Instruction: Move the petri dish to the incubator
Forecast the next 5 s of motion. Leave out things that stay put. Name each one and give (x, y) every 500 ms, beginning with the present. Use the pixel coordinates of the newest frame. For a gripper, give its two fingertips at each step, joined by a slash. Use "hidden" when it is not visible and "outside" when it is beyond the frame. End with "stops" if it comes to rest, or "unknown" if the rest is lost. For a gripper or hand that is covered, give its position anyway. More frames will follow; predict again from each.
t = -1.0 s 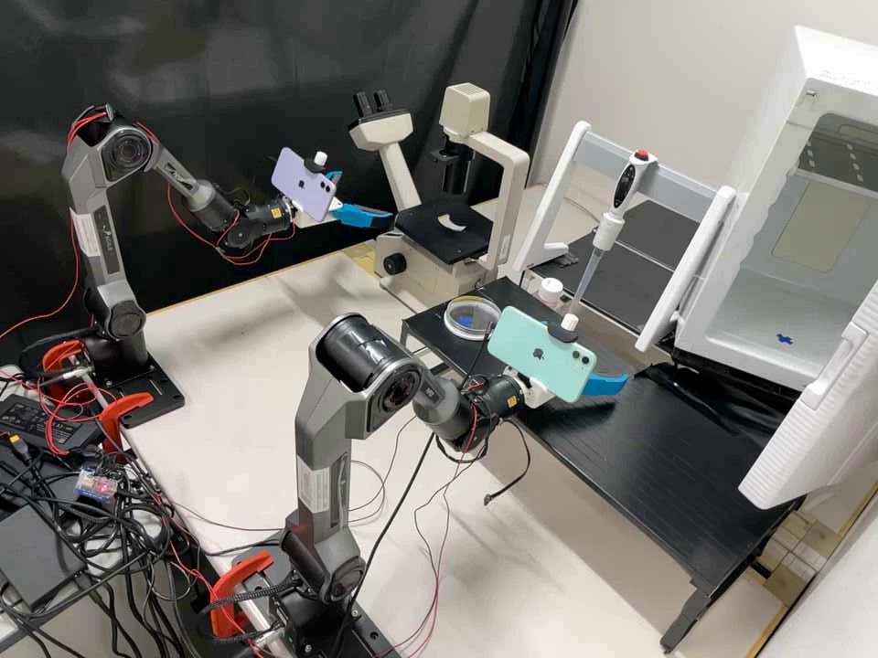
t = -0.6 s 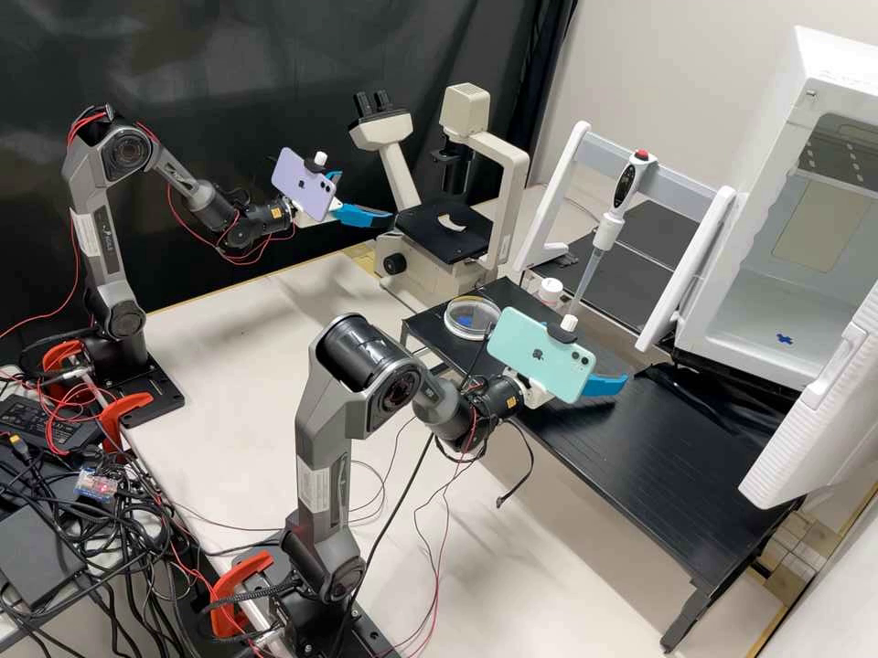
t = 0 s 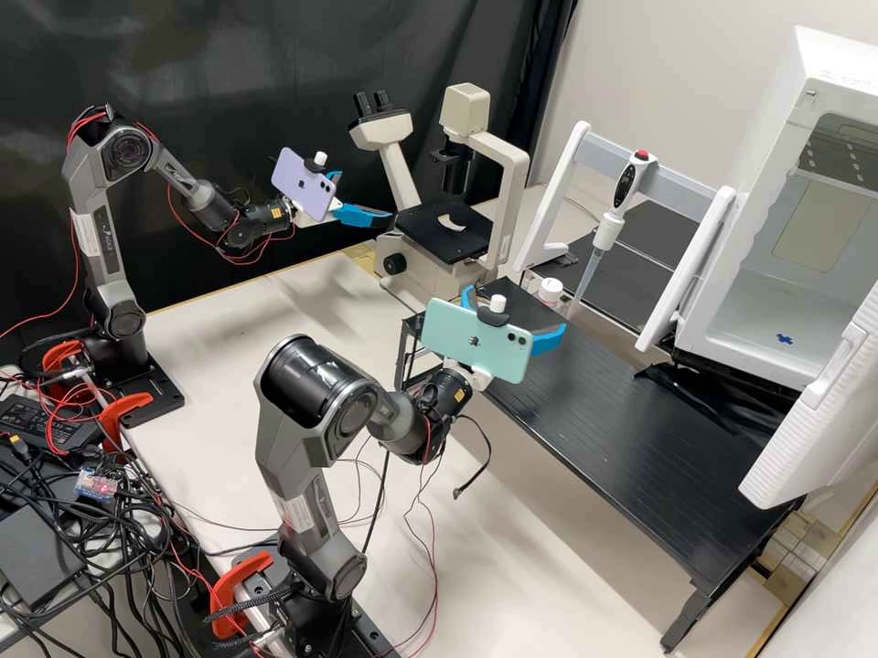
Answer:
clear petri dish: hidden (472, 318) (472, 318) (472, 318) (472, 318) (472, 318) (476, 315) (509, 330) (658, 356) (766, 372) hidden
robot's right gripper: (559, 333)/(479, 297) (518, 326)/(436, 302) (508, 329)/(427, 307) (491, 324)/(440, 311) (496, 326)/(445, 312) (500, 329)/(450, 313) (504, 333)/(455, 315) (537, 346)/(488, 323) (678, 378)/(628, 340) (790, 391)/(741, 346) (820, 365)/(772, 323)

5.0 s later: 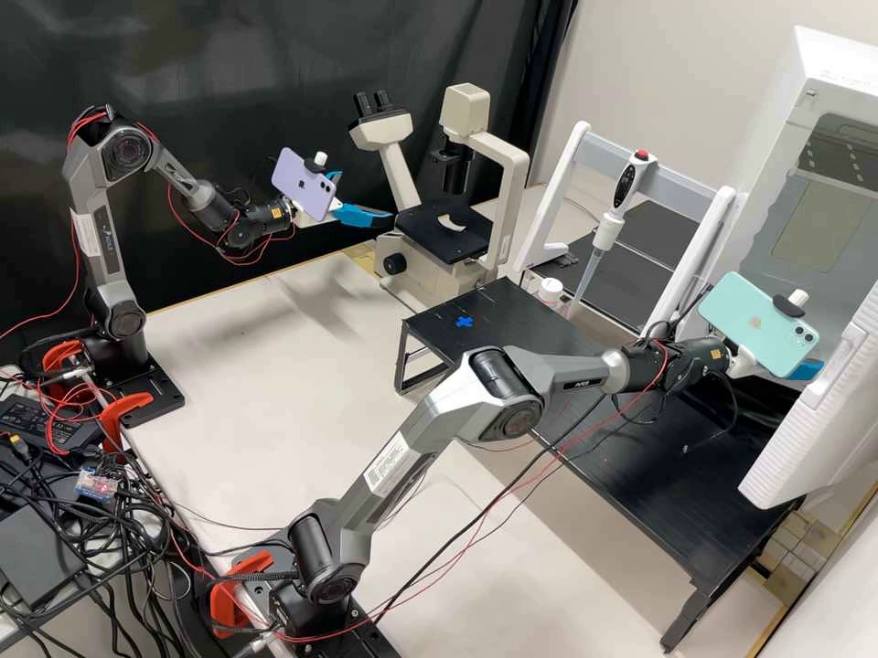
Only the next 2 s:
robot's right gripper: (820, 365)/(772, 323) (836, 372)/(760, 313) (819, 380)/(745, 321) (793, 412)/(724, 339) (682, 371)/(605, 306)

